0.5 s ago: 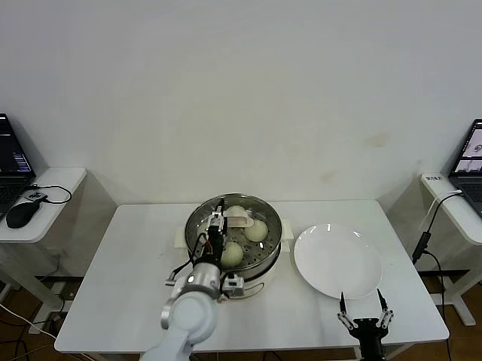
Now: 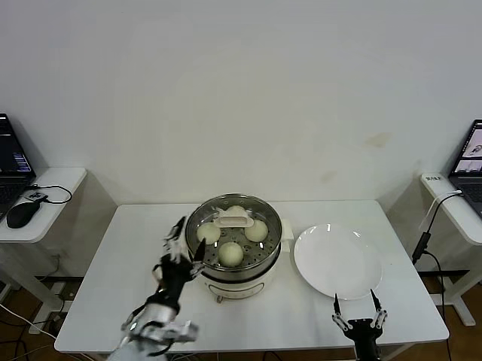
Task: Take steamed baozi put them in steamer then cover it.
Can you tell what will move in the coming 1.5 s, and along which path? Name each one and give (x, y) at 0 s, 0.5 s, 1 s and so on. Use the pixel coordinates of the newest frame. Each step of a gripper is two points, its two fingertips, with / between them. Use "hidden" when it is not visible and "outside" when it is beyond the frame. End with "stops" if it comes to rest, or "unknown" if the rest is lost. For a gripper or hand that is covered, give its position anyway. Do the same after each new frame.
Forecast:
robot's left gripper: (192, 214)/(209, 235) (139, 246)/(176, 256) (119, 277)/(154, 276) (119, 287)/(152, 285)
robot's right gripper: (373, 292)/(339, 294) (370, 294)/(336, 299) (368, 297)/(334, 303) (362, 297)/(329, 304)

